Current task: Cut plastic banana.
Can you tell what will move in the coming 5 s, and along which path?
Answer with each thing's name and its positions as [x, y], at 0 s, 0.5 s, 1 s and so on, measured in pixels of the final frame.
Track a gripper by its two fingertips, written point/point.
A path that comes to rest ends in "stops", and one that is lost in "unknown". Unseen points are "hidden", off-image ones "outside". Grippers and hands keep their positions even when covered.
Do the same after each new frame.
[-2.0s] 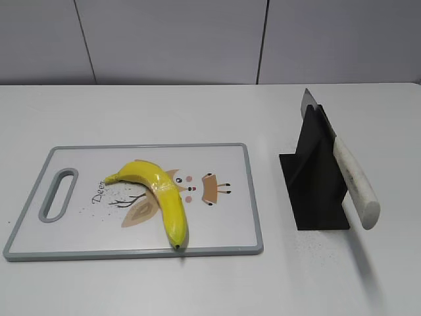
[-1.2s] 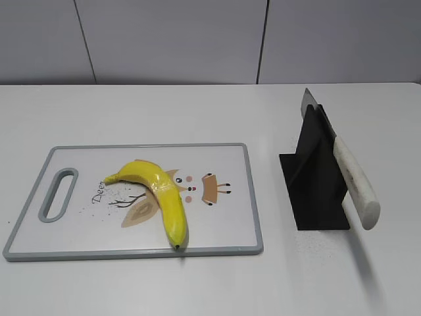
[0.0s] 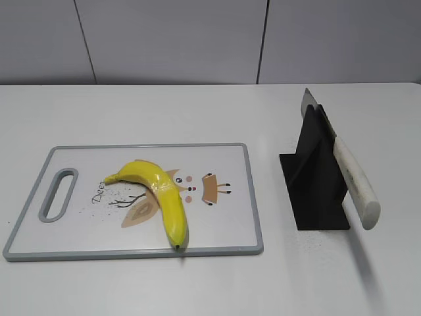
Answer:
white-handled knife: [341, 157] [341, 157] [341, 157] [342, 156] [349, 141] [353, 123] [301, 123] [241, 126] [182, 128] [174, 128] [177, 134]
robot's left gripper: outside outside outside outside outside outside outside outside [35, 104]/[45, 148] [98, 141]/[99, 174] [105, 161]/[105, 162]
robot's right gripper: outside [419, 174]/outside [349, 174]/[387, 170] [329, 201]/[351, 201] [339, 189]/[352, 189] [355, 140]/[368, 141] [319, 106]/[327, 100] [283, 112]/[283, 103] [240, 121]/[238, 113] [232, 126]/[229, 118] [231, 128]/[229, 119]

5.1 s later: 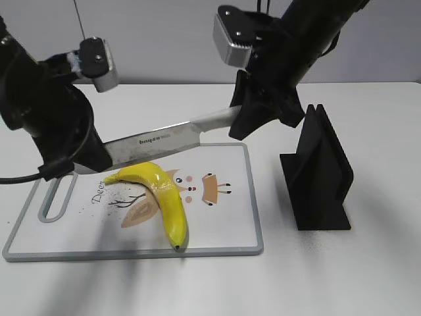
white-handled knife: [178, 135] [186, 169] [184, 155] [183, 119] [201, 98] [235, 87] [279, 82] [340, 89] [371, 101] [373, 106] [353, 136]
robot's left gripper: [109, 165]/[109, 165] [129, 195]/[129, 195] [122, 180]/[122, 181] [102, 127]/[103, 127] [102, 90]/[110, 129] outside/[21, 90] outside outside outside stops
robot's right gripper: [233, 135]/[231, 127] [237, 178]/[235, 171] [237, 164]/[235, 157] [240, 117]/[237, 108] [241, 112]/[239, 103] [254, 99]/[259, 94] [280, 96]/[289, 94] [345, 108]/[358, 109] [372, 120]/[386, 122] [370, 121]/[384, 122] [350, 152]/[363, 153]

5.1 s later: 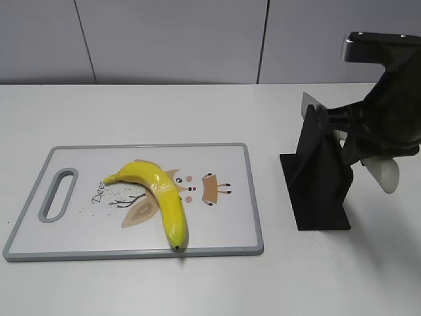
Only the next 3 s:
white-handled knife: [350, 141] [343, 154] [341, 159] stops
robot's right gripper: [348, 159]/[362, 160] [326, 165]/[372, 166] [389, 211]/outside outside outside stops

